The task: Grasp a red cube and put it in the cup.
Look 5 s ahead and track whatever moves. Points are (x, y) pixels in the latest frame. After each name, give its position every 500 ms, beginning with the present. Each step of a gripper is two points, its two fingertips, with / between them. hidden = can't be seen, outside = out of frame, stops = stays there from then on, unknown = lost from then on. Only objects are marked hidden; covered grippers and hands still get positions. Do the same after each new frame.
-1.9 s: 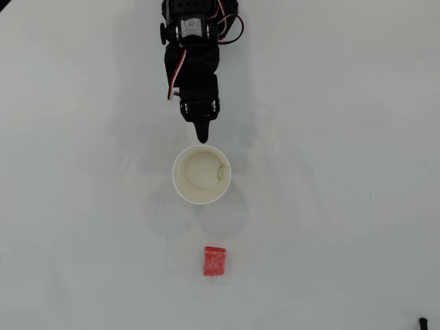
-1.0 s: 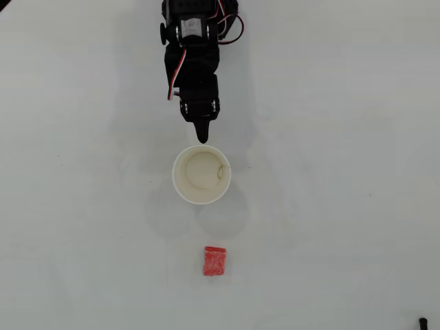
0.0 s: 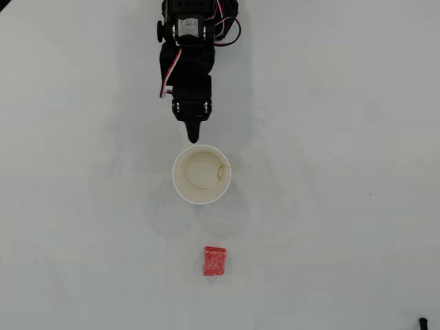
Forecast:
black gripper: (193, 141)/(194, 142) (167, 135)/(168, 137) (151, 131)/(152, 132) (136, 156)/(138, 157) (130, 181)/(132, 182) (127, 204)/(129, 205) (137, 221)/(141, 222) (151, 234)/(156, 236) (160, 247)/(177, 254) (173, 263)/(201, 272) (196, 266)/(225, 273)

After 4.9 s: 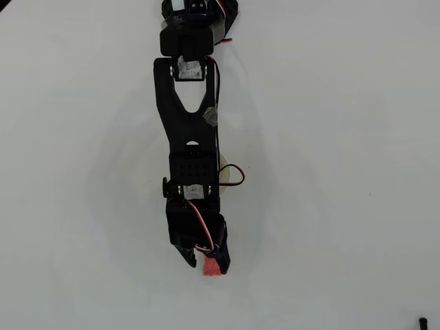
black gripper: (194, 266)/(223, 274) (203, 266)/(232, 272) (205, 269)/(235, 275) (206, 270)/(235, 276) (200, 269)/(229, 275) (199, 269)/(229, 276) (199, 267)/(229, 273) (196, 266)/(226, 273) (192, 270)/(232, 278) (180, 271)/(220, 281) (181, 266)/(219, 276)

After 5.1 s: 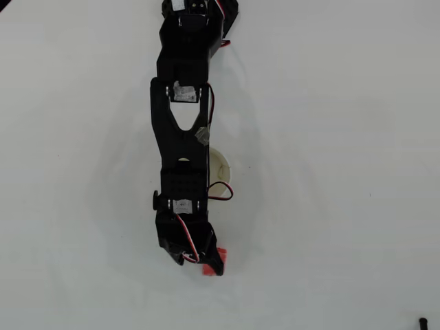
red cube: (214, 262) (214, 262) (214, 262) (214, 262) (212, 262) (208, 262) (204, 262) (203, 263) (202, 264) (203, 263) (204, 258)
black gripper: (181, 265)/(220, 275) (201, 252)/(239, 260) (199, 252)/(238, 261) (195, 260)/(233, 268) (193, 263)/(229, 271) (193, 263)/(224, 270) (193, 263)/(219, 270) (192, 264)/(217, 271) (190, 266)/(216, 273) (191, 266)/(218, 273) (191, 261)/(219, 268)

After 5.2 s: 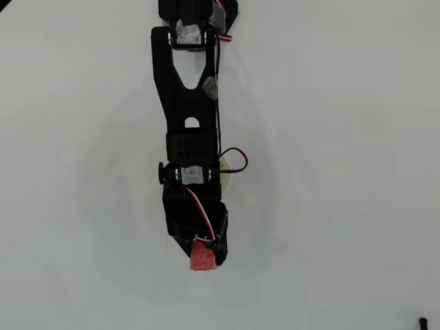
red cube: (203, 254) (202, 241) (202, 231) (201, 212) (198, 203) (197, 197) (196, 192) (192, 188) (192, 186) (193, 179) (201, 177)
black gripper: (190, 258)/(219, 265) (189, 244)/(218, 252) (188, 234)/(217, 242) (188, 216)/(217, 223) (184, 206)/(214, 214) (184, 200)/(214, 208) (182, 194)/(213, 203) (179, 191)/(210, 201) (179, 189)/(210, 199) (179, 181)/(210, 190) (187, 180)/(218, 188)

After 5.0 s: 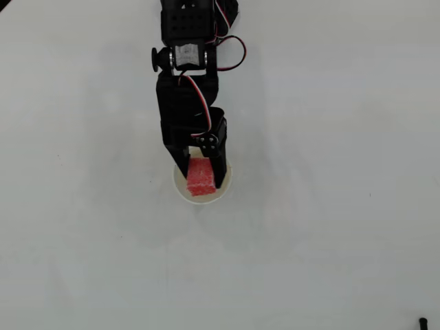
black gripper: (187, 180)/(218, 188) (187, 180)/(217, 188) (188, 180)/(223, 187) (191, 182)/(233, 187) (185, 185)/(214, 189) (175, 190)/(181, 192) (148, 186)/(154, 189) (154, 166)/(156, 168) (154, 157)/(154, 158) (167, 143)/(167, 144) (182, 136)/(183, 137)

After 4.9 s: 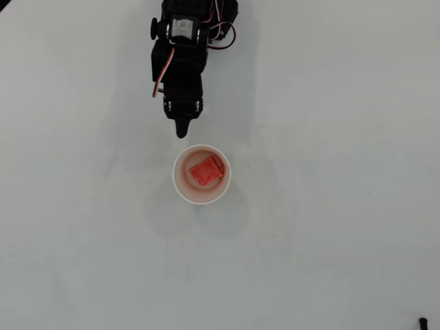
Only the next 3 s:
black gripper: (181, 136)/(181, 138) (187, 136)/(188, 137) (194, 137)/(195, 138) (196, 139)/(197, 141) stops

